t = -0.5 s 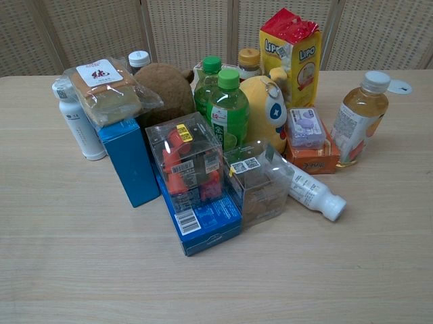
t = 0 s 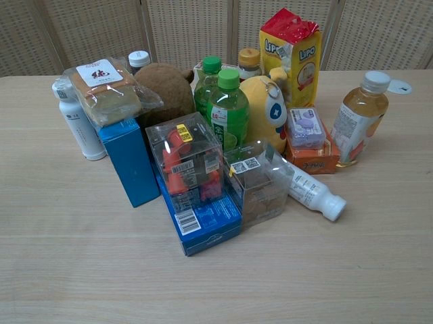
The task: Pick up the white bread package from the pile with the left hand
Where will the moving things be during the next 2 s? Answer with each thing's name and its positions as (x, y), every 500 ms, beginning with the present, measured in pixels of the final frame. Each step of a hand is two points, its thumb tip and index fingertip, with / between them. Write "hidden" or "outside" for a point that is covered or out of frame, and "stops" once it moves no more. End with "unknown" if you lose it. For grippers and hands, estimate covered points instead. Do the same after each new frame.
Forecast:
white bread package: (111, 92) (111, 92) (117, 91) (124, 78) (94, 22)
brown capybara plush: (163, 103) (163, 103) (163, 102) (161, 100) (153, 94)
left robot hand: outside (25, 117)/(71, 19) (99, 114)/(141, 38) (134, 104)/(159, 57) (119, 43)/(144, 14)

